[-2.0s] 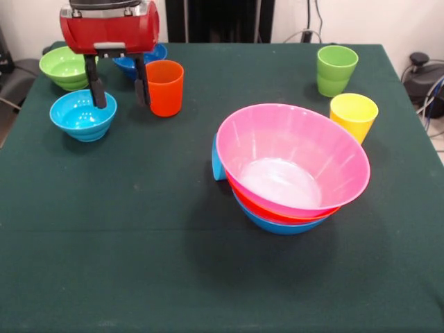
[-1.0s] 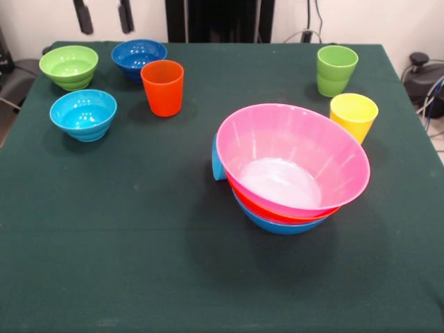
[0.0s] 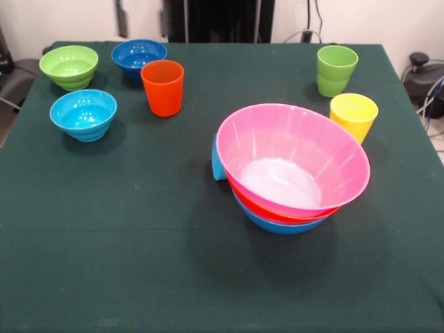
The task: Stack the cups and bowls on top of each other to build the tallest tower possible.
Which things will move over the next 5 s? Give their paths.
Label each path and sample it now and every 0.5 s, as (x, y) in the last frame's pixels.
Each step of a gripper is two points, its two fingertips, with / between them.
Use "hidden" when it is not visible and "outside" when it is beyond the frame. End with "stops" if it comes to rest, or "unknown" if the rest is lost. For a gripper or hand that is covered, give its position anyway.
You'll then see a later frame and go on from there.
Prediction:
gripper: (150, 29)/(119, 29) (202, 66)/(172, 69) (151, 81)/(126, 83) (104, 70)/(78, 69) (98, 90)/(69, 88) (124, 124)/(95, 124) (107, 134)/(77, 134) (102, 129)/(74, 129) (129, 113)/(101, 113) (138, 102)/(110, 102) (135, 98)/(109, 96)

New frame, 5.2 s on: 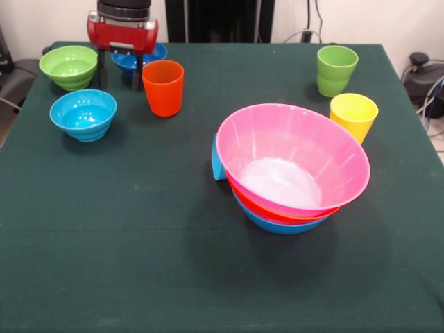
small light blue bowl: (83, 115) (83, 115) (83, 115) (83, 115) (83, 115) (83, 115) (85, 113) (88, 113) (88, 114) (80, 121) (76, 128)
gripper: (135, 91)/(111, 89) (130, 79)/(108, 72) (111, 71)/(89, 63) (103, 73)/(81, 65) (101, 77)/(80, 69) (98, 91)/(77, 83) (102, 98)/(81, 91) (108, 104)/(86, 98) (107, 105)/(86, 99) (100, 103)/(78, 96) (81, 96)/(58, 88)

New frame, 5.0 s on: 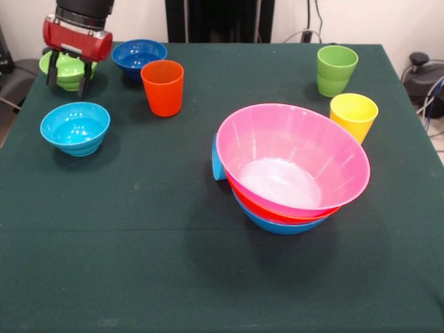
small light blue bowl: (76, 128) (76, 128) (76, 128) (74, 123) (76, 113) (87, 117) (94, 116) (105, 118) (118, 122) stops
gripper: (81, 96)/(58, 88) (81, 98)/(59, 91) (96, 110)/(73, 105) (93, 123)/(71, 119) (91, 127)/(71, 124) (103, 130)/(83, 127) (110, 118)/(88, 115) (118, 118)/(96, 116) (137, 122)/(114, 121) stops

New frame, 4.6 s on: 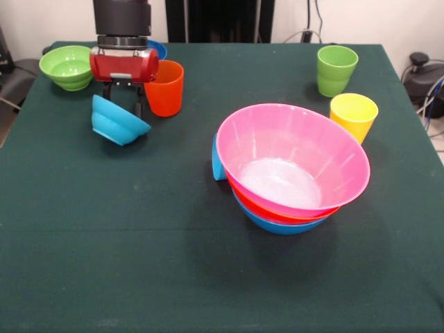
small light blue bowl: (118, 122) (119, 122) (112, 120) (102, 119) (94, 120) (90, 121) (87, 121) (78, 124) stops
gripper: (139, 123)/(116, 121) (135, 120)/(112, 119) (123, 86)/(101, 83) (124, 81)/(101, 78) (138, 93)/(116, 91) (151, 98)/(130, 97) (152, 102)/(131, 101) (137, 102)/(115, 104) (150, 103)/(126, 107) (147, 88)/(122, 93) (146, 59)/(121, 63)

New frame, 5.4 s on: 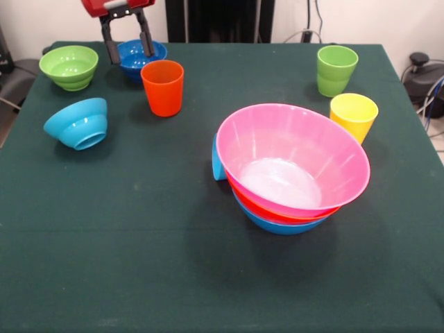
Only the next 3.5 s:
gripper: (148, 55)/(123, 60) (163, 58)/(142, 68) (170, 58)/(146, 67) (162, 66)/(134, 70) (145, 57)/(114, 57) (67, 34)/(38, 33) (87, 25)/(59, 25) (149, 34)/(120, 38)

